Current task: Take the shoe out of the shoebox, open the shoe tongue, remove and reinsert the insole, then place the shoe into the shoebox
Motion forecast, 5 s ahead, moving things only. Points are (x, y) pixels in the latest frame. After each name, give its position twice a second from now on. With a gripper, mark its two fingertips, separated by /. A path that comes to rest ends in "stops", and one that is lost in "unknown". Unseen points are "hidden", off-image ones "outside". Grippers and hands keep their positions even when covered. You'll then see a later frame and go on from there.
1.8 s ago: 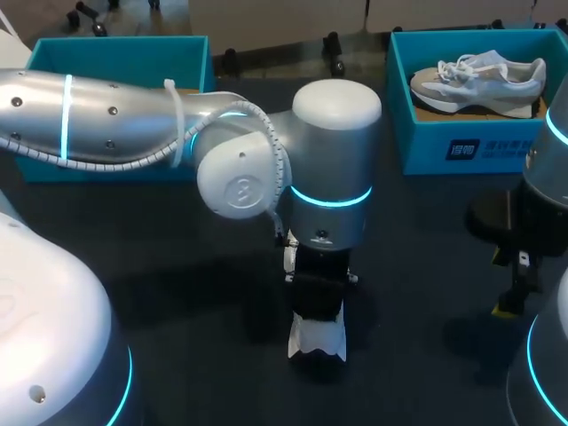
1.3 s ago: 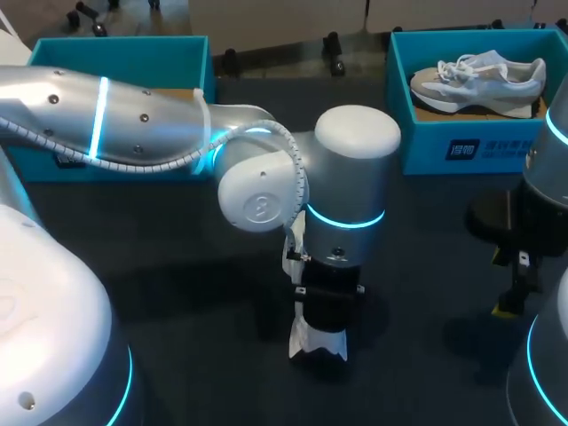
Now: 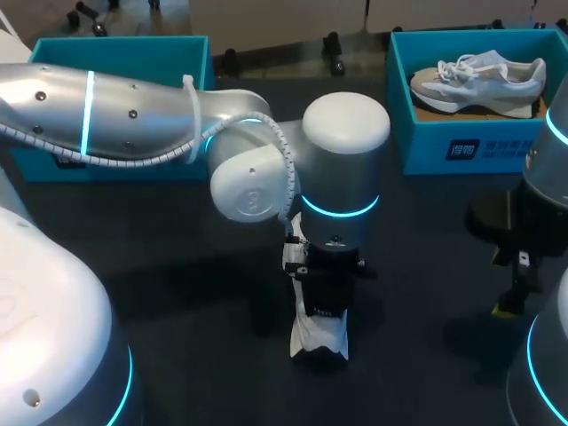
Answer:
robot's left gripper: (327, 306)/(326, 306) (323, 292)/(322, 292) (329, 295)/(313, 296) (337, 288)/(289, 293) (341, 276)/(292, 280) (341, 257)/(293, 261) (349, 228)/(299, 234) (334, 213)/(307, 215) (325, 237)/(303, 237) (322, 256)/(307, 256) (321, 249)/(305, 249)

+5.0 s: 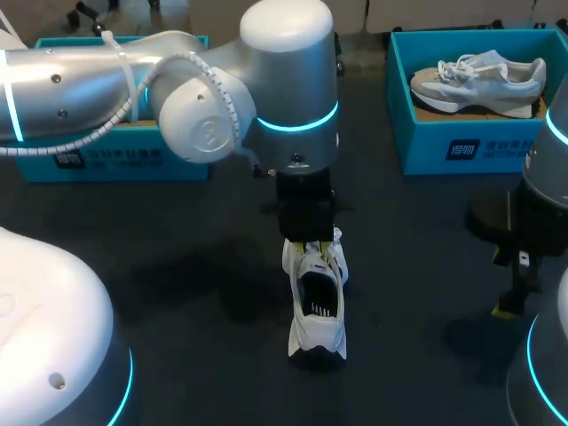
robot's left gripper: (321, 249)/(305, 249) (317, 262)/(303, 263) (325, 269)/(309, 269) (321, 268)/(306, 269) (319, 259)/(281, 267) (331, 253)/(275, 262) (325, 263)/(276, 285) (319, 265)/(291, 306) (319, 287)/(302, 331) (316, 301)/(305, 347) (322, 320)/(314, 366)

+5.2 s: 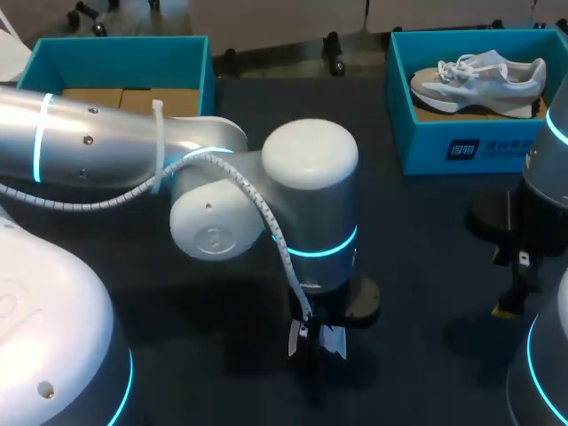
white sneaker with black logo: (316, 288) (316, 288) (319, 284) (308, 253) (298, 223) (258, 150) (224, 112) (190, 74) (149, 39) (114, 15) (107, 8)
robot's left gripper: (322, 325)/(316, 371) (320, 341)/(318, 368) (321, 350)/(320, 358) (318, 336)/(317, 345) (290, 284)/(288, 292) (253, 209)/(251, 216) (244, 194)/(242, 201) (192, 127)/(190, 134) (131, 79)/(129, 86) (93, 41)/(90, 47) (91, 31)/(88, 37)

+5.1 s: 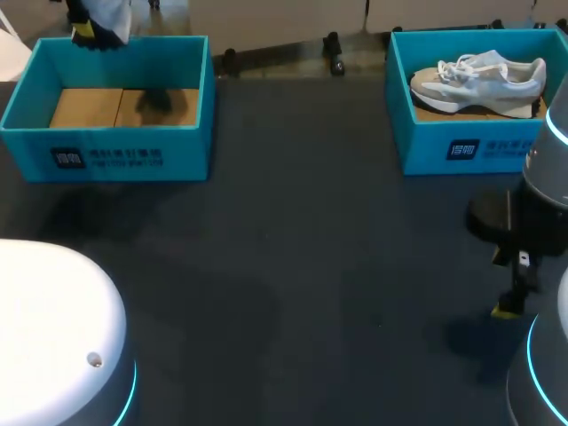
white sneaker with black logo: (106, 7) (76, 5) (70, 7) (75, 9) (83, 10) (86, 26) (94, 40) (103, 52) (112, 64) (111, 74) (107, 84)
robot's left gripper: (90, 29)/(88, 34) (49, 26)/(48, 31) (37, 32)/(32, 36) (19, 24)/(11, 27) (18, 18)/(9, 20) (11, 25)/(3, 24) (9, 25)/(2, 23) (29, 34)/(21, 32) (42, 57)/(34, 55) (48, 71)/(40, 69) (38, 79)/(30, 77)

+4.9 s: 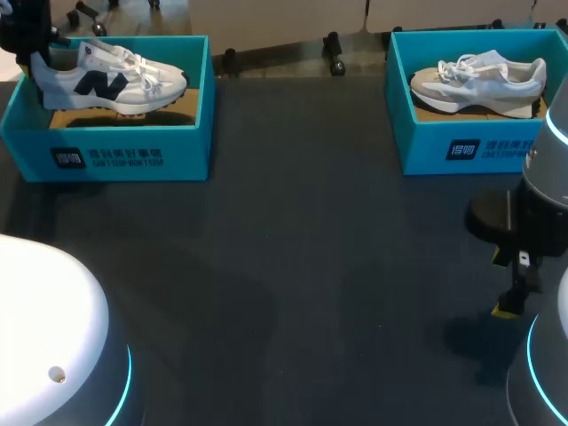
white sneaker with black logo: (108, 82) (104, 93) (105, 102) (110, 111) (111, 119) (112, 126) stops
robot's left gripper: (39, 77)/(31, 75) (34, 89)/(26, 87) (33, 102)/(25, 100) (40, 114)/(32, 113) (40, 121)/(33, 119) (45, 129)/(37, 127) (47, 133)/(39, 131) (53, 132)/(39, 128) (62, 122)/(35, 116) (59, 103)/(18, 95) (42, 84)/outside

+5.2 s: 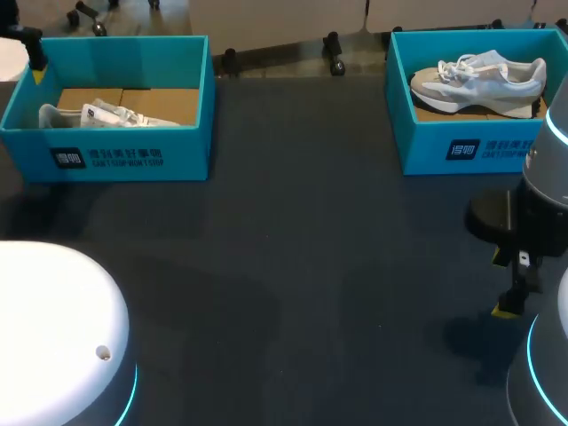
robot's left gripper: (35, 80)/outside (22, 91)/outside stops
robot's right gripper: (500, 315)/(499, 269) (500, 315)/(499, 269) (507, 292)/(519, 252) (529, 216)/(563, 191) (527, 193)/(561, 174) (523, 180)/(565, 168) (531, 140)/outside (527, 105)/outside (530, 99)/outside (534, 69)/outside (532, 60)/outside

